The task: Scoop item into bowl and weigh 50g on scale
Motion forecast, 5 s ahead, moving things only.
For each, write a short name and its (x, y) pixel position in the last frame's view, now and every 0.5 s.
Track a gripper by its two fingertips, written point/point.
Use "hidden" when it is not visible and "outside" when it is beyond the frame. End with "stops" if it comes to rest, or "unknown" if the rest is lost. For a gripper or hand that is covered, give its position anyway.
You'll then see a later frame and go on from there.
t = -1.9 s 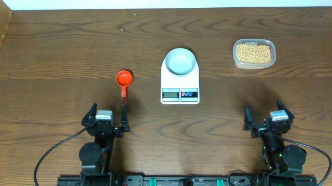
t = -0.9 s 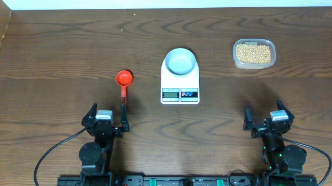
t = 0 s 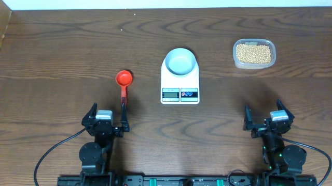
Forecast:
robot's left gripper: (97, 104)/(124, 106) (97, 104)/(124, 106) (97, 104)/(124, 106) (97, 104)/(124, 106) (97, 104)/(124, 106) (97, 104)/(124, 106) (97, 104)/(124, 106) (102, 86)/(128, 90) (110, 65)/(133, 67) (114, 72)/(131, 72) (116, 76)/(125, 76)

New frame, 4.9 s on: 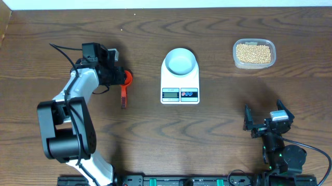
red measuring scoop: (124, 87) (126, 87) (127, 78) (118, 54) (131, 55) (144, 56) (159, 60) (167, 64) (168, 65) (171, 67) (172, 72)
robot's left gripper: (115, 75)/(125, 75) (120, 78)/(123, 78) (119, 70)/(120, 70) (109, 52)/(109, 52) (124, 56)/(125, 56) (134, 58)/(134, 57) (150, 64)/(150, 63) (159, 69)/(159, 69) (159, 70)/(159, 69) (161, 71)/(161, 70) (161, 79)/(161, 78)
robot's right gripper: (246, 105)/(275, 101) (246, 105)/(275, 101) (246, 105)/(275, 101) (244, 106)/(273, 100) (236, 107)/(261, 96) (231, 75)/(246, 63) (196, 58)/(202, 56) (182, 70)/(189, 69) (174, 74)/(182, 74) (171, 75)/(178, 75) (174, 75)/(177, 75)

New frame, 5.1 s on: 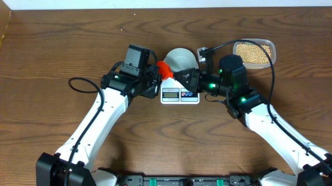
red measuring scoop: (172, 73) (172, 74) (172, 74) (173, 74) (176, 72) (194, 65) (231, 57) (258, 52) (261, 57) stops
robot's left gripper: (161, 79)/(161, 78) (161, 79)/(161, 78) (163, 80)/(163, 79) (163, 81)/(163, 78) (162, 86)/(164, 73) (158, 82)/(164, 69) (155, 69)/(166, 68) (176, 78)/(186, 80) (183, 93)/(192, 96) (190, 101)/(191, 101) (187, 93)/(188, 93)
robot's right gripper: (174, 75)/(177, 75) (174, 77)/(177, 77) (175, 77)/(177, 77) (176, 77)/(176, 77) (178, 76)/(178, 76) (195, 66)/(195, 66) (234, 57)/(234, 57) (261, 54)/(261, 54) (264, 60)/(264, 60) (265, 61)/(265, 61) (267, 62)/(267, 62)

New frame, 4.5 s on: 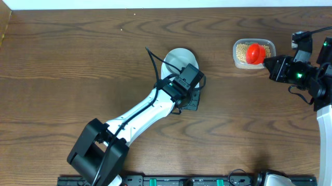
robot's left gripper: (190, 101)/(191, 101) (187, 93)/(188, 93) (184, 92)/(185, 92) stops

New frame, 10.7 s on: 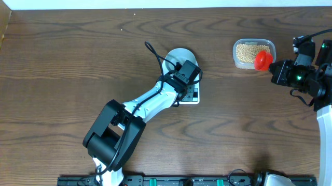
robot's left gripper: (182, 91)/(183, 92) (183, 94)/(184, 94) (184, 93)/(185, 93) (184, 93)/(185, 94) (187, 84)/(188, 84) (185, 85)/(186, 85) (183, 93)/(184, 93) stops

